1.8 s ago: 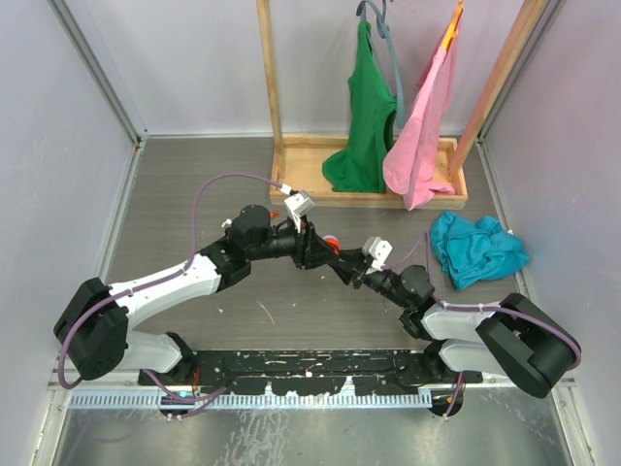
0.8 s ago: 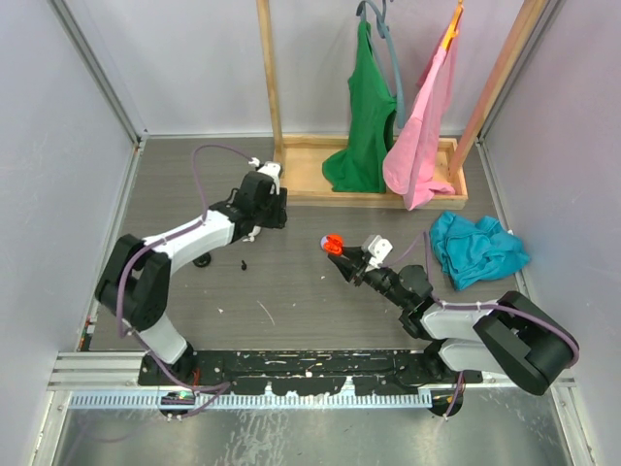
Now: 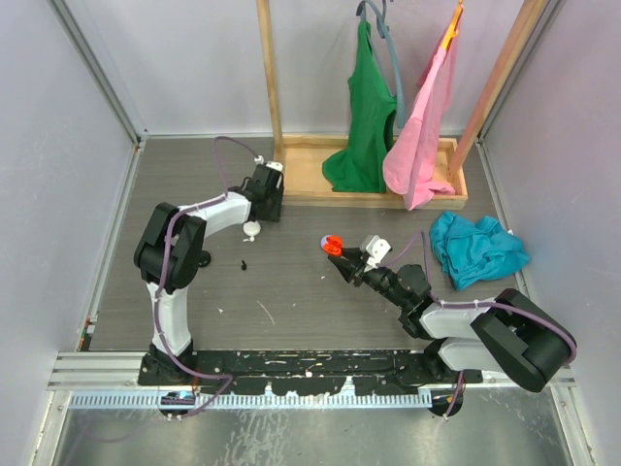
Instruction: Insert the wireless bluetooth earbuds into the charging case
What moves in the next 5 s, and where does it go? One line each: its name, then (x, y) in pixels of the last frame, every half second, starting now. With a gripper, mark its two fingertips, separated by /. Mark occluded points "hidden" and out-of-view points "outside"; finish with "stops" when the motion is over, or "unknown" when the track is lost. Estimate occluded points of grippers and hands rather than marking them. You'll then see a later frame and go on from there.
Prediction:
robot's left gripper: (264, 214)/(275, 216) (269, 214)/(274, 214) (266, 231)/(271, 232) (276, 266)/(280, 268) (274, 271)/(285, 275) (270, 249)/(284, 254) (267, 257)/(281, 263) (272, 267)/(287, 273) (274, 262)/(288, 267) (274, 271)/(286, 275) (277, 272)/(284, 275)

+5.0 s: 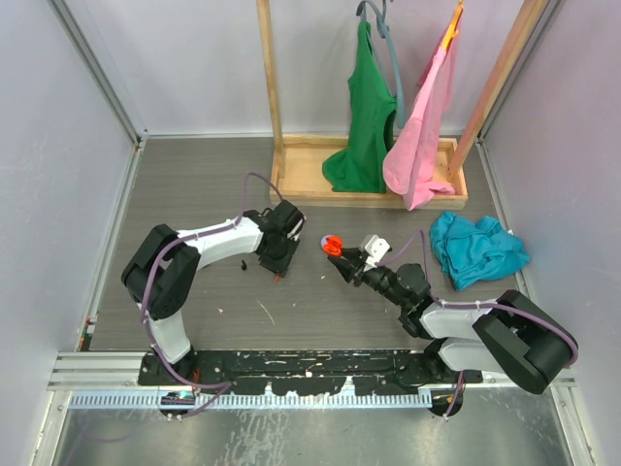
orange charging case: (332, 246) (332, 246) (332, 246) (332, 244) (332, 244) (332, 244) (333, 244) (328, 245) (322, 246) (317, 247) (311, 245)
robot's left gripper: (277, 272)/(284, 275) (277, 271)/(283, 273) (283, 246)/(288, 247) (302, 236)/(307, 237) (319, 230)/(323, 230) (325, 235)/(329, 236) (325, 238)/(329, 238) (320, 241)/(329, 242) (298, 233)/(316, 238) (289, 231)/(304, 240) (301, 236)/(309, 241)
robot's right gripper: (329, 255)/(334, 249) (329, 255)/(334, 249) (329, 255)/(334, 249) (328, 254)/(333, 248) (327, 254)/(332, 247) (328, 254)/(333, 247) (328, 254)/(333, 247) (328, 255)/(333, 248) (325, 257)/(329, 251) (313, 257)/(316, 249) (308, 256)/(311, 248)

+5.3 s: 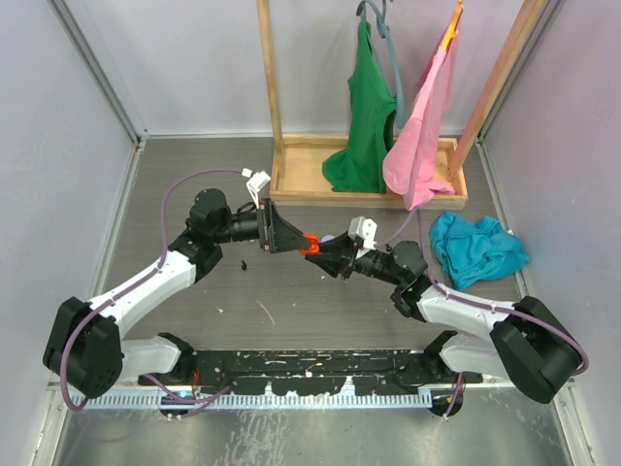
orange charging case: (310, 244) (308, 250) (323, 244) (349, 238) stops
robot's left gripper: (306, 237)/(311, 242) (305, 239)/(308, 244) (266, 235)/(286, 241) (224, 246)/(256, 247) (221, 248)/(254, 248) (221, 248)/(254, 249) (223, 250)/(256, 250) (230, 229)/(262, 231) (238, 225)/(259, 230) (245, 229)/(260, 232) (249, 235)/(263, 239)
robot's right gripper: (306, 255)/(309, 247) (306, 257)/(309, 249) (321, 252)/(326, 247) (351, 244)/(357, 243) (344, 245)/(350, 246) (341, 247)/(353, 250) (345, 245)/(363, 247) (350, 258)/(373, 251) (347, 255)/(370, 246) (346, 256)/(370, 247) (342, 251)/(365, 241)

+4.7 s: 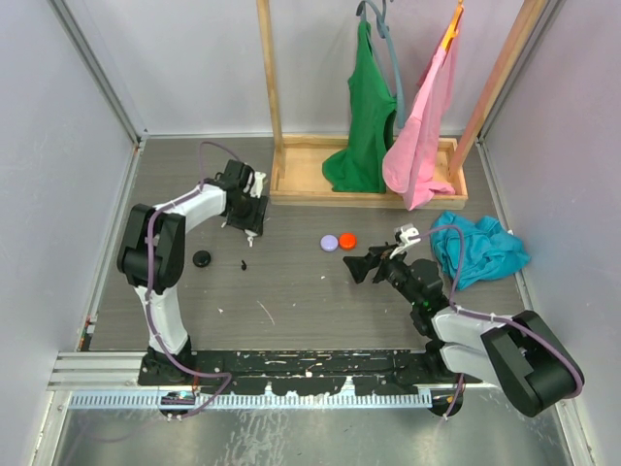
white charging case: (251, 228) (267, 234) (282, 240) (292, 245) (294, 247) (297, 252) (300, 259) (299, 263) stops
robot's left gripper: (247, 229)/(261, 233) (259, 236)/(273, 241) (275, 239)/(288, 249) (288, 243)/(300, 256) (291, 244)/(303, 259) (287, 246)/(304, 270) (292, 249)/(299, 267) (299, 264)/(299, 273) stops
robot's right gripper: (346, 257)/(370, 247) (336, 245)/(357, 236) (315, 238)/(332, 231) (294, 247)/(308, 239) (294, 250)/(300, 246) (300, 254)/(305, 248) (299, 261)/(302, 254) (297, 268)/(298, 260) (297, 274)/(298, 264) (300, 268)/(303, 250) (302, 261)/(306, 244)

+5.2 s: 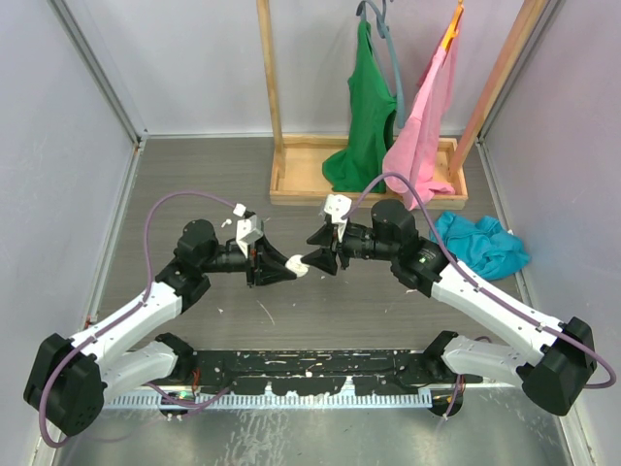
white charging case: (297, 265) (297, 258) (293, 249) (293, 242) (295, 241) (296, 239) (299, 238) (301, 238) (297, 246) stops
robot's left gripper: (296, 268)/(297, 274) (295, 262)/(296, 268) (291, 252)/(293, 259) (292, 245)/(294, 252) (297, 245)/(298, 253) (298, 244)/(299, 252) (301, 243)/(302, 251) (305, 244)/(306, 251) (302, 249)/(303, 263) (295, 250)/(297, 264) (295, 256)/(296, 262)
robot's right gripper: (303, 258)/(308, 241) (307, 245)/(316, 230) (310, 262)/(319, 243) (304, 256)/(308, 244) (303, 253)/(305, 245) (304, 251)/(304, 244) (303, 252)/(304, 242) (304, 252)/(305, 243) (302, 260)/(302, 251) stops

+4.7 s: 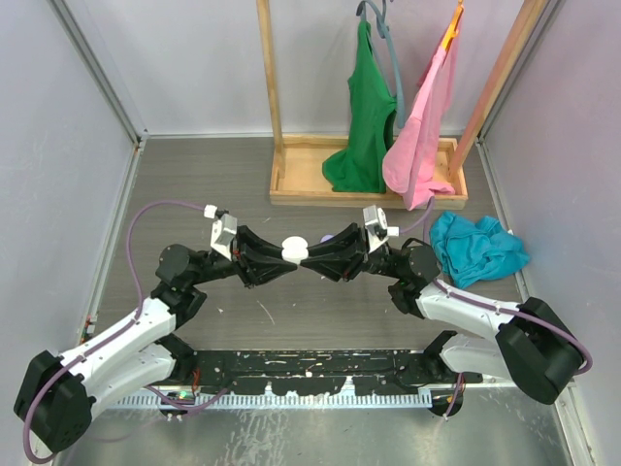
white charging case: (295, 249) (295, 249) (298, 252) (304, 253) (314, 255) (319, 255) (321, 253) (322, 253) (322, 253) stops
white earbud: hidden hidden hidden hidden hidden hidden hidden (250, 247) (254, 252) (263, 256) (275, 249)
robot's left gripper: (295, 254)/(296, 262) (296, 256)/(296, 263) (297, 257)/(297, 264) (288, 252)/(294, 268) (252, 246)/(273, 251) (236, 242)/(256, 242) (242, 242)/(256, 243) (246, 243)/(255, 243) (249, 248)/(253, 248) (262, 253)/(266, 254) (275, 239)/(280, 240)
robot's right gripper: (301, 261)/(301, 253) (300, 262)/(300, 253) (298, 262)/(297, 255) (303, 263)/(303, 254) (315, 264)/(318, 257) (321, 262)/(325, 254) (321, 261)/(325, 254) (321, 262)/(325, 255) stops

